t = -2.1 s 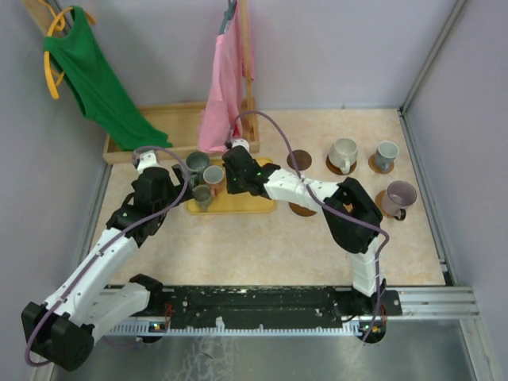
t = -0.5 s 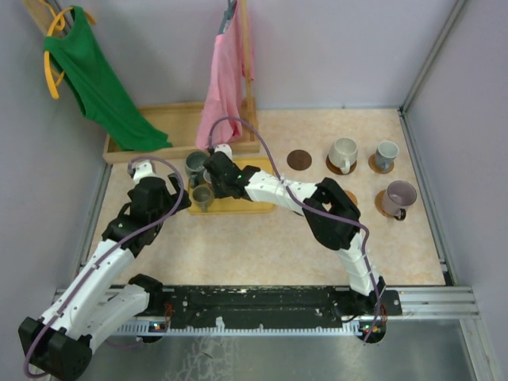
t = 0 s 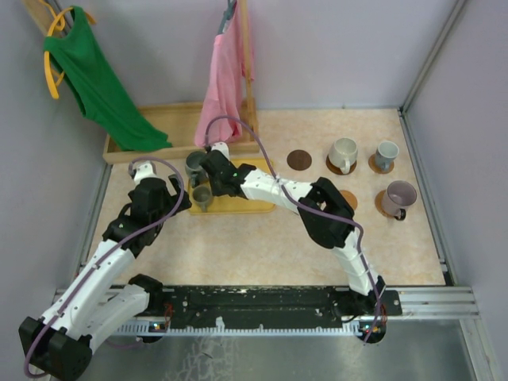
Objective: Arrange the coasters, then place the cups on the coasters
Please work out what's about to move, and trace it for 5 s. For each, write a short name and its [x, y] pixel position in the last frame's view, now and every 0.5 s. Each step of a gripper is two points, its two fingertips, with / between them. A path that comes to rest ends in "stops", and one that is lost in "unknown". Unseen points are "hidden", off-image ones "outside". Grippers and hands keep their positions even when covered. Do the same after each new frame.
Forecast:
salmon pink mug with pale interior: hidden hidden hidden hidden hidden [329, 183] [339, 183] [342, 190] [346, 194] stops
robot's left gripper: [160, 204]/[186, 194] [161, 205]/[187, 194] [162, 204]/[188, 193] [163, 203]/[188, 193] [168, 201]/[194, 192] [174, 197]/[200, 190] [176, 196]/[201, 189] [178, 197]/[203, 190] [182, 198]/[207, 192] stops
robot's right gripper: [215, 189]/[219, 188] [218, 189]/[219, 189] [234, 194]/[235, 193] [258, 186]/[260, 185] [305, 188]/[306, 188] [328, 197]/[329, 197] [337, 196]/[338, 197] [339, 203]/[340, 203] [342, 204]/[343, 204] stops

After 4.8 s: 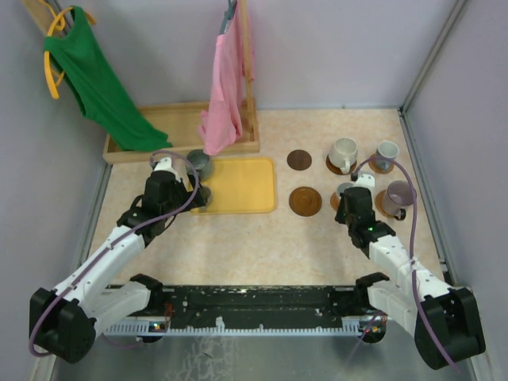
robot's left gripper: [183, 198]/[207, 192] [183, 199]/[207, 193] [183, 198]/[208, 192] [184, 198]/[208, 192] [181, 198]/[206, 192] [177, 195]/[203, 188] [168, 190]/[194, 181] [156, 195]/[183, 183] [153, 199]/[179, 187] stops
robot's right gripper: [342, 207]/[343, 208] [341, 207]/[346, 208] [347, 209]/[352, 210] [350, 208]/[356, 210] [345, 193]/[352, 195] [322, 189]/[331, 189] [254, 173]/[262, 172] [211, 175]/[218, 172] [196, 178]/[203, 175] [188, 182]/[196, 179] [198, 183]/[205, 180]

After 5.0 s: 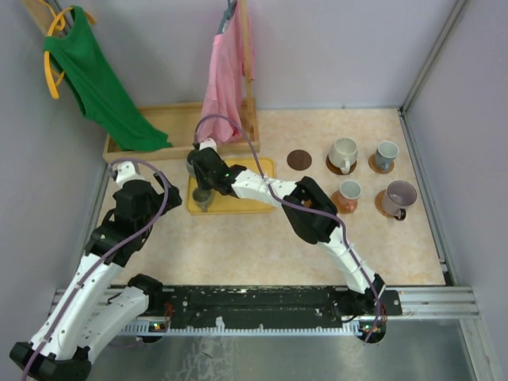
large dark gray mug: [199, 165] [200, 165] [200, 165] [199, 164] [199, 164] [203, 165] [213, 171] [224, 176] [237, 184] stops
robot's right gripper: [199, 183]/[206, 180] [214, 184]/[221, 181] [211, 180]/[218, 177] [205, 169]/[211, 165] [207, 173]/[213, 169] [208, 173]/[212, 171] [216, 178]/[219, 176] [231, 182]/[234, 180] [247, 193]/[250, 191] [249, 196]/[252, 195] [248, 197]/[252, 195]

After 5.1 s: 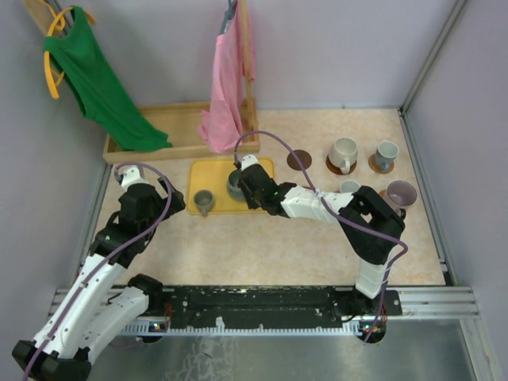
large dark gray mug: [240, 185] [239, 185] [238, 185] [243, 181] [262, 172] [281, 163] [296, 156] stops
robot's right gripper: [248, 197]/[252, 196] [248, 201]/[253, 198] [246, 197]/[250, 195] [246, 195]/[249, 194] [259, 193]/[262, 192] [286, 175]/[290, 175] [301, 172]/[305, 171] [300, 165]/[304, 165] stops

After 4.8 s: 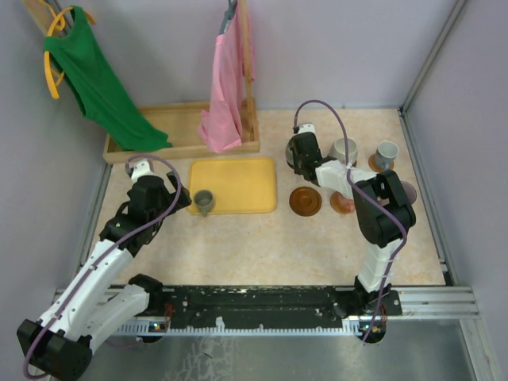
robot's left gripper: [161, 202]/[187, 191] [162, 202]/[188, 191] [163, 202]/[188, 191] [163, 201]/[188, 190] [163, 201]/[188, 190] [162, 201]/[188, 190] [156, 201]/[183, 190] [148, 201]/[174, 189] [148, 204]/[174, 193] stops
robot's right gripper: [300, 165]/[304, 164] [300, 165]/[304, 164] [301, 167]/[304, 166] [300, 167]/[305, 166] [300, 166]/[305, 165] [289, 156]/[295, 156] [247, 190]/[254, 188] [209, 214]/[215, 211] [202, 219]/[208, 216] [200, 216]/[207, 213] [203, 211]/[211, 208]

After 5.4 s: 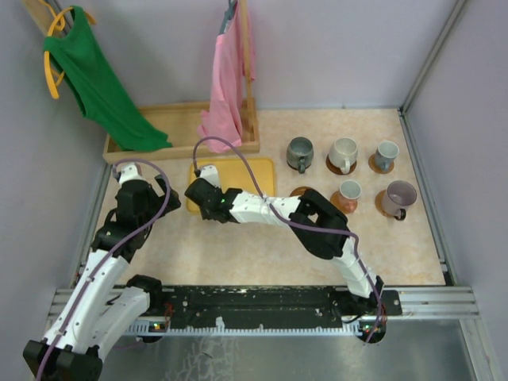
robot's right gripper: [207, 210]/[213, 208] [210, 210]/[212, 209] [217, 209]/[220, 208] [243, 200]/[246, 199] [295, 203]/[298, 203] [308, 209]/[311, 210] stops

